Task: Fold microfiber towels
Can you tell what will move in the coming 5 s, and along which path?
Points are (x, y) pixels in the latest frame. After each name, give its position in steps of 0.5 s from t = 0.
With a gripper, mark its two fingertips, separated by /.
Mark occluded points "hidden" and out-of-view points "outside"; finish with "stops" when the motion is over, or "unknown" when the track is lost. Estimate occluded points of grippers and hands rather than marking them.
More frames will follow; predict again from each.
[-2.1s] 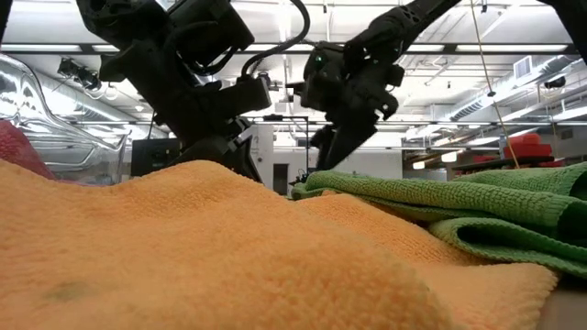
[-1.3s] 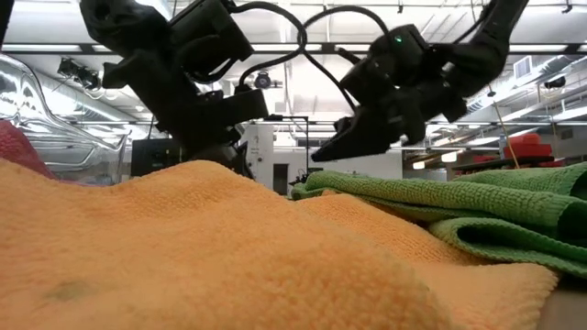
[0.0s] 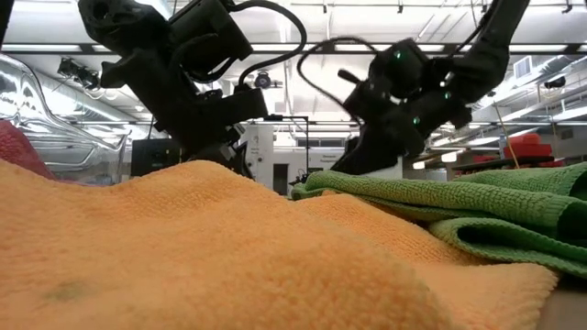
folded blue microfiber towel: hidden hidden hidden hidden hidden hidden hidden (378, 187) hidden (360, 185) (360, 184)
robot's left gripper: (261, 201)/(260, 206) (259, 203)/(259, 207) (260, 202)/(259, 206) (288, 177)/(286, 185) (318, 155)/(312, 167) (339, 169)/(327, 181) (341, 201)/(317, 221) (337, 220)/(322, 232) (319, 218)/(318, 219) (323, 190)/(322, 190) (323, 188)/(322, 188)
robot's right gripper: (330, 178)/(324, 180) (354, 177)/(346, 180) (381, 208)/(376, 207) (371, 153)/(366, 157) (378, 151)/(373, 156) (382, 152)/(378, 155) (388, 160)/(384, 162) (388, 158)/(383, 160) (390, 151)/(383, 156) (382, 173)/(372, 162) (357, 215)/(349, 186)

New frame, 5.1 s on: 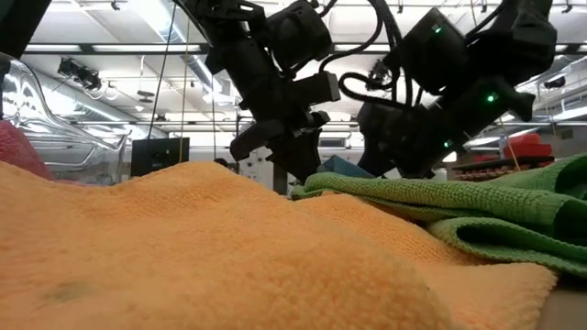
folded blue microfiber towel: (360, 184) (365, 182) (377, 157) (386, 119) (391, 60) (400, 20) (404, 0) (395, 0) (379, 0) (365, 1) (356, 4)
robot's left gripper: (324, 187)/(323, 188) (327, 185)/(325, 187) (322, 151)/(318, 155) (339, 79)/(341, 82) (344, 20)/(347, 14) outside outside outside outside outside outside
robot's right gripper: (354, 219)/(348, 189) (347, 213)/(345, 199) (360, 187)/(359, 185) (382, 138)/(382, 137) (381, 68)/(379, 70) outside outside outside outside outside outside

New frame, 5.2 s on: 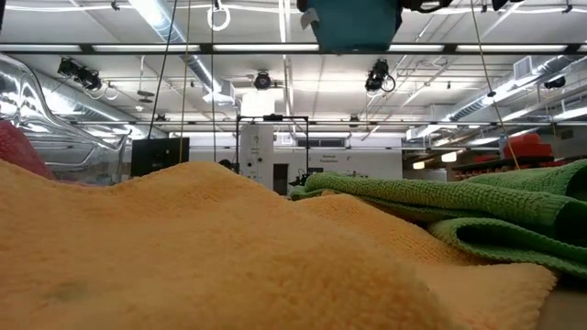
folded blue microfiber towel: (352, 6) (305, 32) (168, 39) (73, 26) (51, 62) (44, 115) (47, 119) (50, 122) (53, 126) (57, 135) (59, 144)
clear plastic bin: (53, 138) (53, 138) (53, 138) (53, 138) (54, 138) (59, 138) (62, 138) stops
robot's left gripper: outside (346, 6)/(346, 3) (220, 28)/(217, 21) (101, 21)/(96, 12) (40, 77)/(37, 72) (36, 139)/(34, 135) (49, 143)/(47, 138) (31, 142)/(29, 139) (71, 153)/(69, 150) (66, 170)/(60, 161) (99, 147)/(86, 136)
robot's right gripper: outside (394, 6)/(375, 37) (385, 41)/(374, 61) (382, 48)/(373, 66) (385, 44)/(374, 64) (384, 43)/(374, 62) (383, 41)/(373, 61) stops

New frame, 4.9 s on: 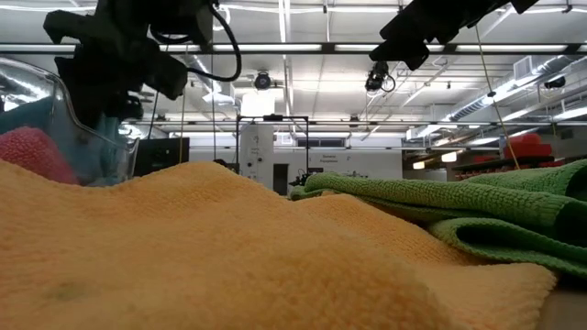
folded blue microfiber towel: (59, 143) (61, 149) (61, 149) (62, 155) (62, 158) (62, 160) (62, 164) (62, 168) (60, 175) stops
robot's left gripper: (94, 153)/(82, 140) (120, 136)/(108, 132) (37, 101)/(24, 90) (14, 145)/(9, 144) (18, 126)/(16, 126) outside outside (69, 145)/(64, 145) (83, 201)/(67, 206) (131, 139)/(120, 140) (177, 177)/(171, 182)

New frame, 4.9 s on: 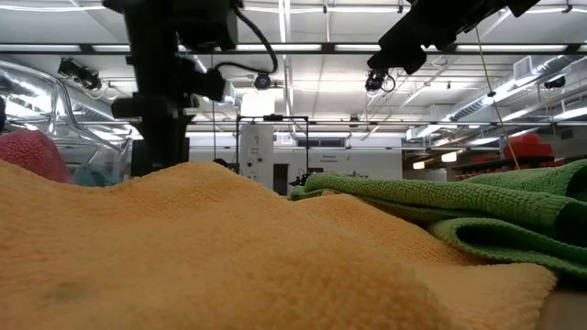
unfolded blue microfiber towel: hidden hidden (254, 185) (304, 183) (337, 184) (325, 189) (314, 194) (313, 191) (327, 174) (347, 167) (370, 165)
robot's left gripper: (179, 165)/(173, 170) (188, 199)/(173, 212) (238, 182)/(238, 182) (357, 149)/(358, 150) (344, 147)/(347, 154) (281, 183)/(275, 186) (273, 203)/(265, 206) (292, 187)/(291, 187) (345, 124)/(345, 125) (356, 106)/(356, 107) (322, 137)/(318, 140)
robot's right gripper: (379, 47)/(369, 66) (381, 50)/(370, 68) (377, 63)/(369, 79) (387, 68)/(377, 84) (385, 77)/(379, 89) (383, 74)/(376, 86) (383, 76)/(377, 88) (382, 76)/(376, 89) (367, 115)/(366, 117) (356, 131)/(357, 131) (388, 141)/(387, 141)

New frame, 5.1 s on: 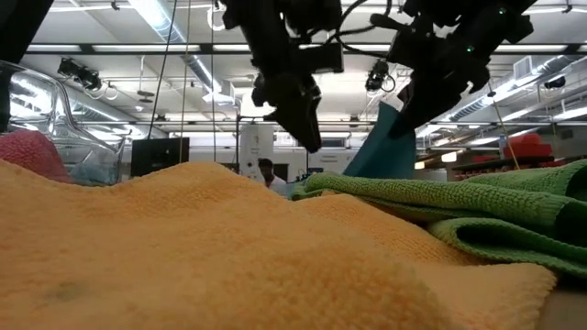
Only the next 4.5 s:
robot's left gripper: (319, 147)/(315, 150) (344, 156)/(344, 162) (305, 181)/(303, 193) (279, 194)/(272, 199) (273, 182)/(262, 189) (269, 185)/(256, 189) (267, 188)/(257, 191) (267, 189)/(256, 190) (277, 187)/(250, 191) (269, 193)/(252, 194)

